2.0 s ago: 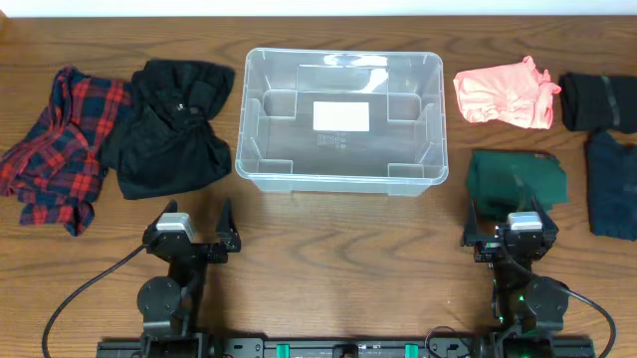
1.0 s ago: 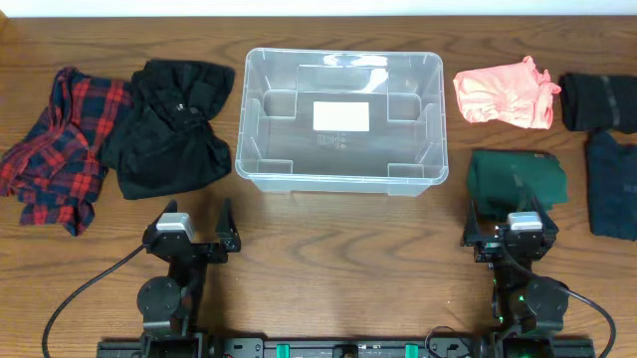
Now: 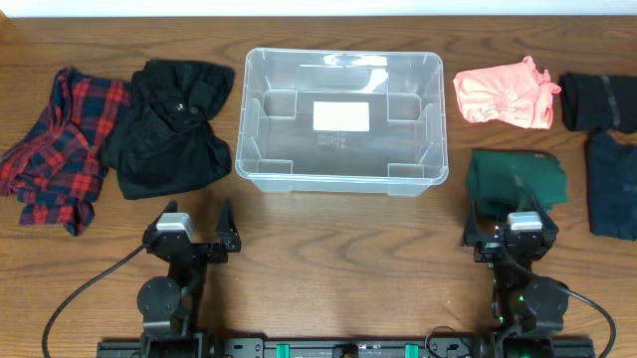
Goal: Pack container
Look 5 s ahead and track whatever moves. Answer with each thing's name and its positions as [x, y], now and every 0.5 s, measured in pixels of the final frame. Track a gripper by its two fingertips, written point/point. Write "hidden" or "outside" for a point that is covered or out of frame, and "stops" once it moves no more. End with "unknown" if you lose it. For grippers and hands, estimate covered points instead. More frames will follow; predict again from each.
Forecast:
robot's left gripper: [176, 200]/[227, 200] [176, 200]/[227, 200] [176, 200]/[227, 200] [176, 200]/[227, 200] [176, 200]/[227, 200] [176, 200]/[227, 200] [176, 200]/[227, 200] [177, 202]/[228, 202] [149, 169]/[207, 166] [122, 131]/[183, 122] [137, 126]/[192, 117]
robot's right gripper: [471, 199]/[529, 196] [471, 199]/[530, 196] [471, 199]/[529, 196] [472, 198]/[530, 196] [470, 198]/[527, 196] [472, 196]/[529, 194] [471, 197]/[528, 195] [480, 178]/[540, 178] [480, 185]/[536, 190] [479, 203]/[534, 211] [470, 202]/[518, 215]

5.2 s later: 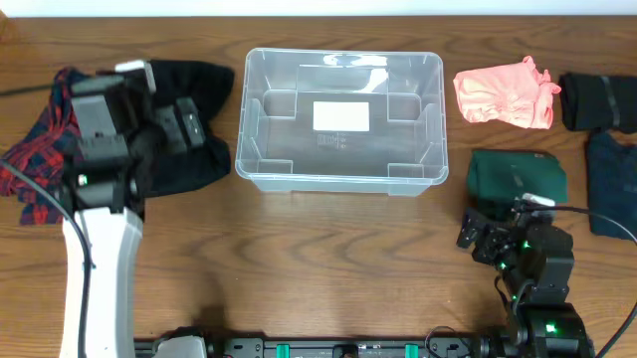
black garment: [169, 129] [169, 129] [169, 129] [169, 129] [171, 128] [173, 123] [226, 115] [292, 106] [345, 102] [347, 117] [350, 131]
robot's left gripper: [138, 113]/[193, 103] [137, 84]/[191, 76] [152, 106]/[201, 102] [164, 117]/[209, 120] [168, 121]/[196, 123] [178, 119]/[182, 119] [138, 64]/[144, 64] [302, 64]/[306, 68] [354, 112]/[355, 117] [362, 115]/[362, 136] [359, 55]/[365, 106]

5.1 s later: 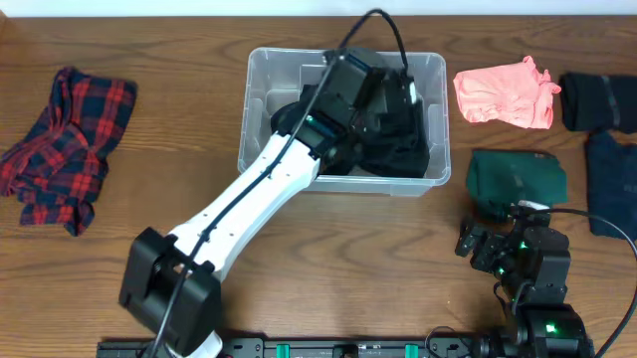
red plaid shirt: [66, 147] [66, 147] [66, 147] [66, 147] [64, 148] [57, 150] [50, 153] [77, 110] [124, 65] [219, 60] [309, 90]
robot's left gripper: [352, 45]/[364, 95] [271, 62]/[323, 87] [121, 100]/[178, 93] [114, 124]/[162, 127] [85, 138]/[131, 142] [51, 146]/[96, 145] [70, 149]/[79, 149] [75, 139]/[76, 139] [91, 62]/[93, 62] [234, 37]/[235, 38] [316, 65]/[318, 66]

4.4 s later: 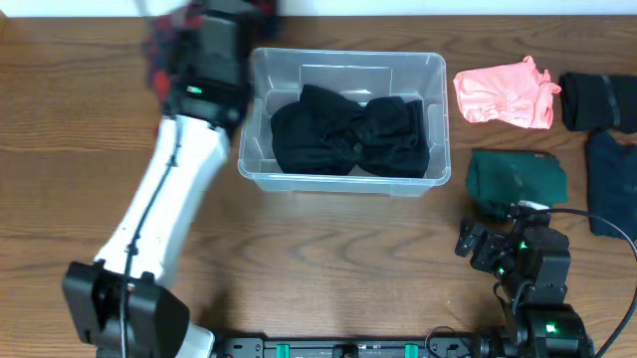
red plaid shirt: [201, 54] [291, 84] [345, 108] [347, 118] [349, 121] [349, 122] [351, 124] [357, 124] stops
robot's left gripper: [196, 35]/[198, 36] [310, 57]/[311, 58] [330, 77]/[345, 96] [352, 86]/[377, 111] [306, 58]/[336, 67] [318, 104]/[333, 107] [330, 135]/[344, 139] [340, 140]/[353, 145] [348, 101]/[363, 106] [392, 125]/[406, 132] [388, 139]/[401, 146]

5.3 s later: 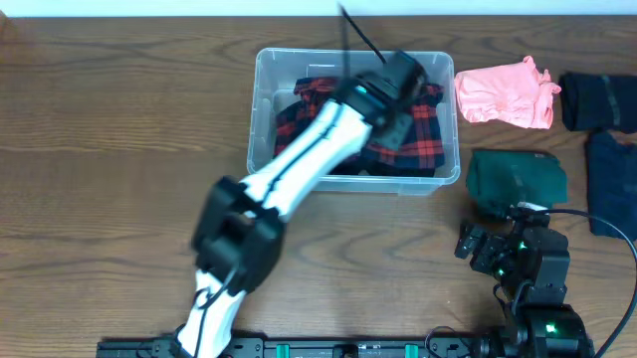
robot's left gripper: [378, 118]/[392, 125] [200, 69]/[256, 67] [85, 90]/[140, 69] [68, 96]/[122, 72] stops
robot's right gripper: [464, 221]/[511, 235] [464, 221]/[512, 235] [464, 221]/[512, 235] [470, 223]/[520, 235] [467, 196]/[516, 206] [502, 102]/[555, 120] [506, 84]/[544, 111] [497, 82]/[535, 106] [479, 91]/[523, 95] [482, 92]/[519, 94] [489, 95]/[518, 98]

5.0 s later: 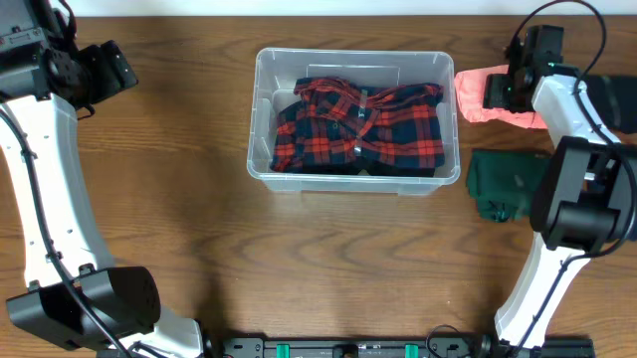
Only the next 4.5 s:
pink garment: [506, 94] [506, 94] [506, 94] [486, 66] [445, 47] [327, 66] [335, 70] [333, 77] [332, 78] [330, 82]
robot's right gripper: [489, 95]/[518, 98] [493, 100]/[505, 101] [500, 99]/[500, 99] [538, 52]/[538, 52] [438, 31]/[438, 31] [334, 54]/[334, 54] [332, 50]/[332, 50] [285, 75]/[329, 75] [275, 49]/[323, 45] [337, 45]/[337, 45]

